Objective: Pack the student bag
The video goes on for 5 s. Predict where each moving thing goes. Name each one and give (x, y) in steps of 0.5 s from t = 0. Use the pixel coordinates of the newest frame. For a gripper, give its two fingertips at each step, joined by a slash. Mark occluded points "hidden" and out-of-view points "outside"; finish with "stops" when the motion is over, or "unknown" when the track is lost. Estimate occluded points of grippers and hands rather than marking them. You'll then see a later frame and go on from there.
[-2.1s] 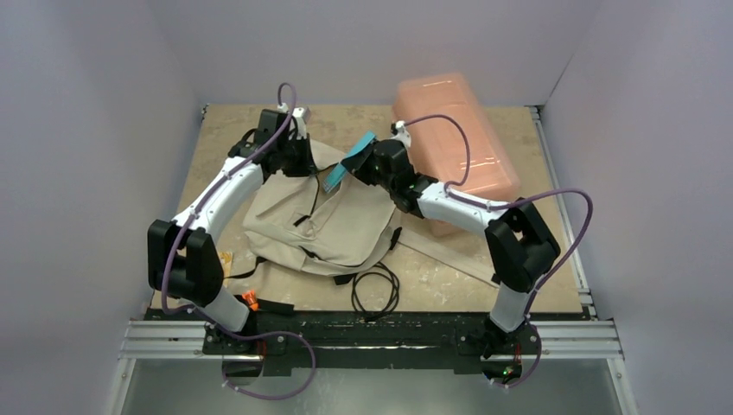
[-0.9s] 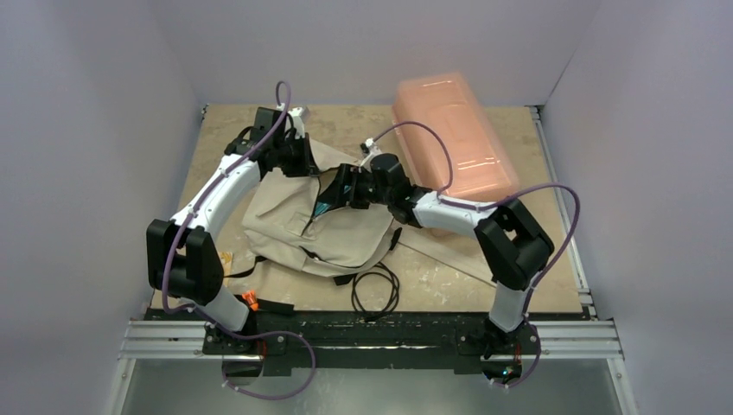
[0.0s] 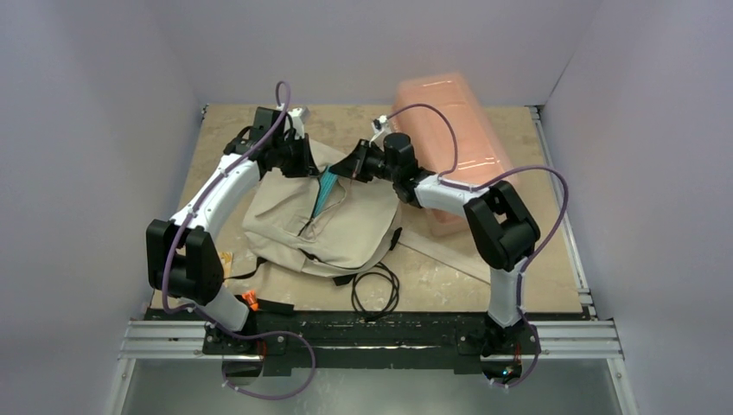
flat teal case: (325, 194) (325, 195) (325, 195) (324, 197) (322, 201) (323, 203) (320, 210) (319, 213) (318, 211) (321, 210) (325, 208)
robot's left gripper: (320, 175)/(321, 174) (318, 175)/(319, 175) (320, 174)/(321, 174) (321, 174)/(322, 174) (317, 178)/(317, 178) (313, 177)/(318, 177) (313, 164)/(339, 175) (304, 180)/(328, 198) (312, 179)/(313, 179) (321, 179)/(323, 179) (328, 181)/(329, 181)
robot's right gripper: (331, 172)/(332, 172) (333, 177)/(334, 178) (331, 177)/(333, 178) (327, 177)/(328, 177) (326, 184)/(327, 184) (332, 192)/(334, 192) (331, 197)/(333, 198) (331, 198)/(333, 198) (332, 197)/(334, 198) (320, 189)/(328, 190) (336, 200)/(345, 202)

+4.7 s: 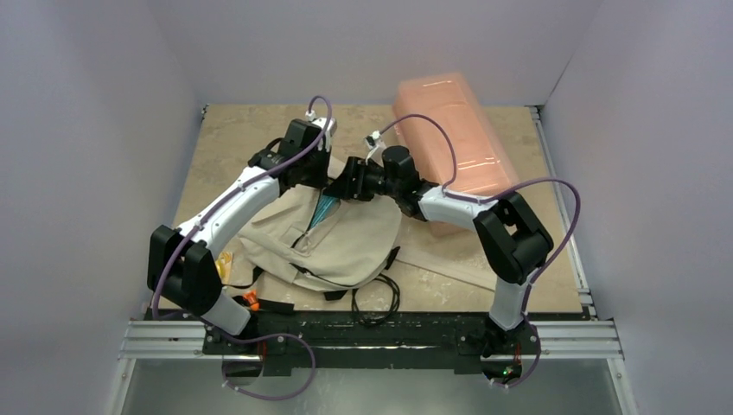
robot's left gripper: (326, 180)/(327, 180) (330, 181)/(331, 181) (329, 172)/(331, 173) (295, 158)/(326, 158) (232, 258)/(258, 229) (238, 292)/(256, 269) (228, 294)/(237, 275) (245, 308)/(255, 288) (250, 308)/(261, 285) (241, 306)/(253, 283) (252, 299)/(256, 284)
robot's right gripper: (325, 192)/(339, 193) (334, 198)/(335, 198) (324, 185)/(330, 185) (340, 187)/(364, 182) (352, 190)/(376, 182) (345, 200)/(367, 190) stops

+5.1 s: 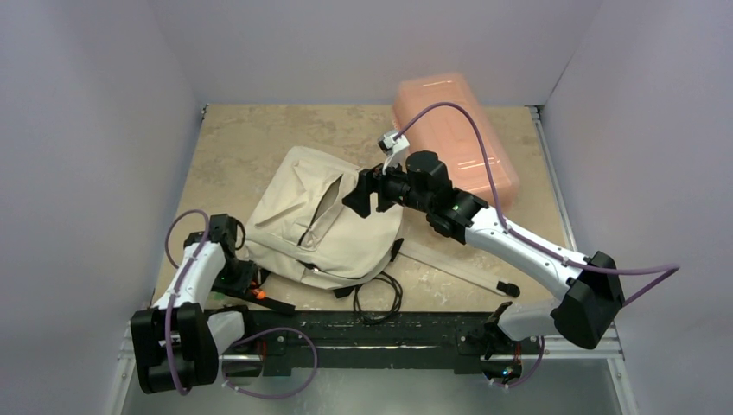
small orange item: (257, 292) (239, 244) (239, 195) hidden hidden hidden hidden (328, 198) stops
robot's left gripper: (251, 296)/(255, 285) (210, 253)/(214, 242) (262, 178)/(270, 174) (171, 134)/(185, 127) (328, 187)/(337, 188) (335, 182)/(345, 187) (329, 182)/(339, 188) (313, 183)/(334, 195) (262, 181)/(292, 177) (201, 284)/(205, 247) (196, 306)/(185, 276)
robot's right gripper: (344, 199)/(365, 186) (343, 201)/(364, 188) (347, 200)/(367, 191) (351, 192)/(371, 185) (358, 200)/(378, 194) (379, 207)/(398, 199) (379, 208)/(398, 200) (377, 208)/(396, 200) (370, 216)/(389, 209) (363, 214)/(381, 205) (365, 216)/(382, 206)

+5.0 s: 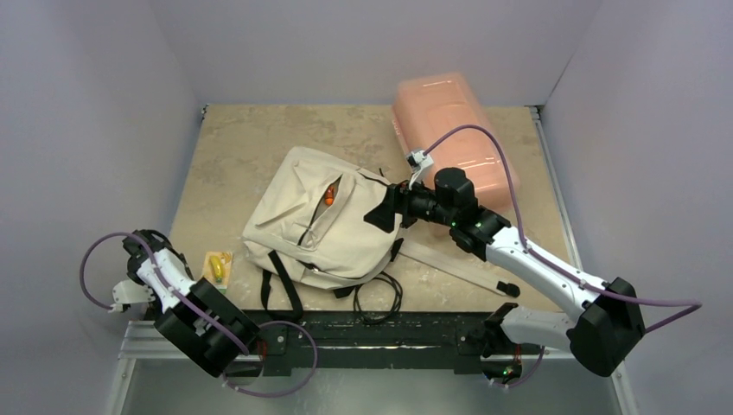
small red item: hidden hidden (221, 249) (274, 212) (322, 195) (325, 207) (321, 208) stops
robot's left gripper: (195, 307)/(184, 277) (191, 299)/(180, 279) (193, 288)/(190, 283) (263, 208)/(266, 205) (337, 199)/(342, 198) (325, 207)/(331, 206) (314, 206)/(322, 207) (306, 200)/(328, 203) (222, 240)/(247, 225) (217, 270)/(229, 246) (209, 272)/(219, 254)
robot's right gripper: (365, 217)/(382, 207) (364, 217)/(382, 207) (364, 217)/(382, 207) (366, 213)/(383, 204) (372, 206)/(391, 196) (373, 207)/(392, 198) (373, 209)/(392, 199) (373, 209)/(392, 200) (370, 213)/(388, 204) (355, 235)/(373, 217) (345, 259)/(362, 234)

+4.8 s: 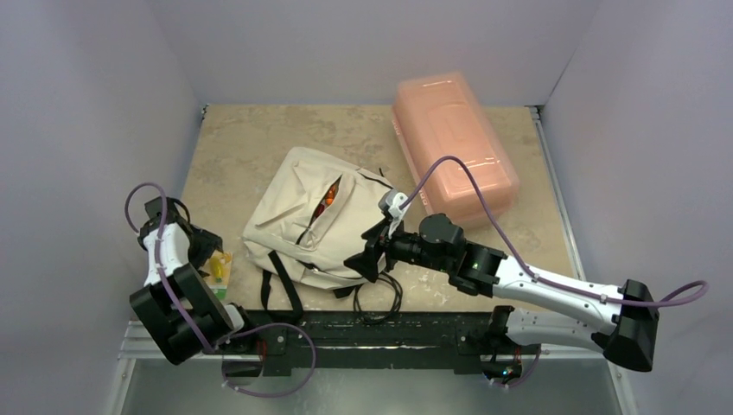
yellow and green blister pack: (215, 275) (222, 277) (238, 239) (292, 213) (338, 211) (355, 214) (354, 217) (348, 213) (343, 209) (328, 202) (323, 206)
robot's left gripper: (208, 273)/(220, 253) (221, 274)/(226, 267) (210, 254)/(213, 248) (301, 209)/(303, 204) (338, 209)/(341, 204) (306, 193)/(325, 185) (311, 194)/(329, 200) (317, 196)/(326, 201) (320, 198)/(321, 199) stops
robot's right gripper: (345, 260)/(361, 235) (345, 259)/(362, 234) (348, 250)/(367, 228) (342, 233)/(360, 218) (346, 223)/(352, 219) (362, 223)/(362, 223) (363, 222)/(363, 222) (356, 216)/(356, 216) (351, 212)/(351, 212) (321, 201)/(321, 201) (326, 199)/(338, 205)

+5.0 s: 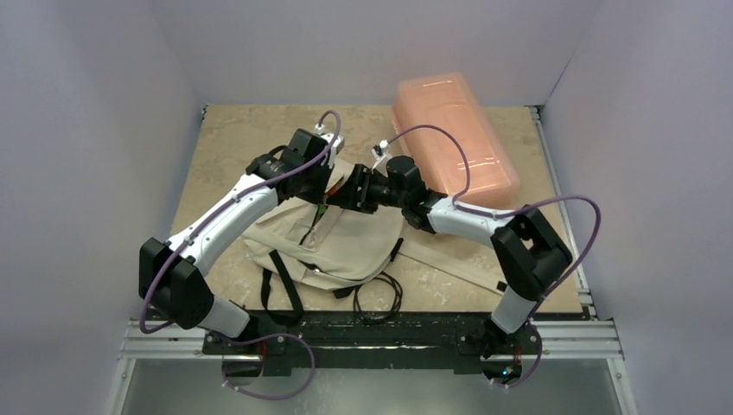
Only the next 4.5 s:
robot's left gripper: (320, 196)/(323, 197) (249, 201)/(279, 197) (249, 231)/(278, 222) (256, 239)/(282, 227) (278, 257)/(292, 243) (307, 253)/(324, 246) (311, 245)/(312, 244) (303, 248)/(304, 247) (289, 253)/(313, 242) (228, 202)/(264, 213)
robot's right gripper: (328, 200)/(340, 205) (315, 243)/(320, 220) (302, 242)/(296, 225) (297, 236)/(297, 236) (304, 220)/(304, 220) (305, 217)/(305, 217) (316, 210)/(316, 210) (340, 160)/(340, 160) (354, 142)/(384, 132) (455, 145)/(497, 135)

